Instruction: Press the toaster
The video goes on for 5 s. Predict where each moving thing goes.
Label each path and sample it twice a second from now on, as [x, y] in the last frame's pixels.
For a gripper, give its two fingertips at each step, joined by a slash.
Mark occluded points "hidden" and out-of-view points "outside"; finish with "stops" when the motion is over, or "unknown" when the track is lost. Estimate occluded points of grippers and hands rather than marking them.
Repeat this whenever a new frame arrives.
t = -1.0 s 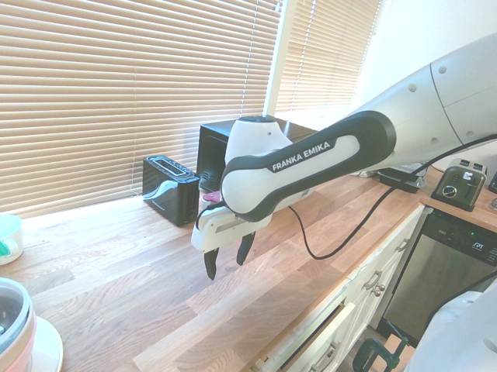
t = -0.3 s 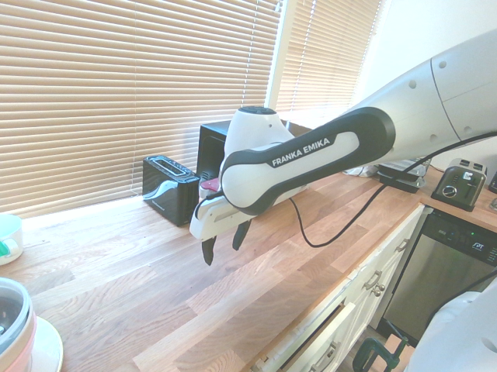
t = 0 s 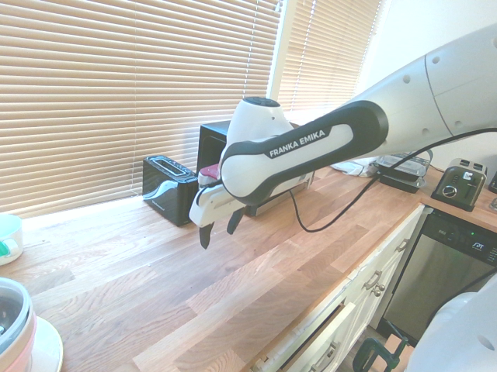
robot gripper: [205, 248]/[231, 234] [195, 216]/[217, 202] [189, 196]/[209, 185] [182, 189]/[200, 177] [181, 185]/[198, 175] [183, 182]/[198, 174] [185, 180]/[197, 174] [189, 180]/[197, 176] [193, 181]/[197, 179] [195, 182]/[196, 181] [193, 184]/[194, 183]

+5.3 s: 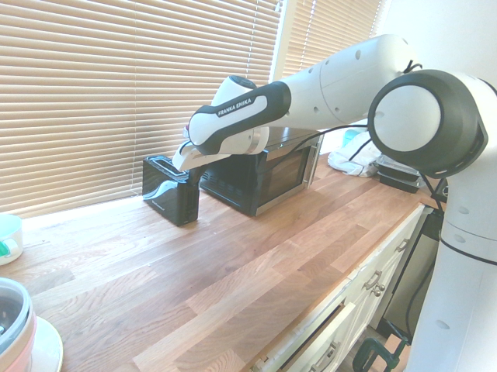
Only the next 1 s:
robot gripper: [192, 184]/[193, 184] [194, 189]/[195, 188] [188, 202]/[189, 201]

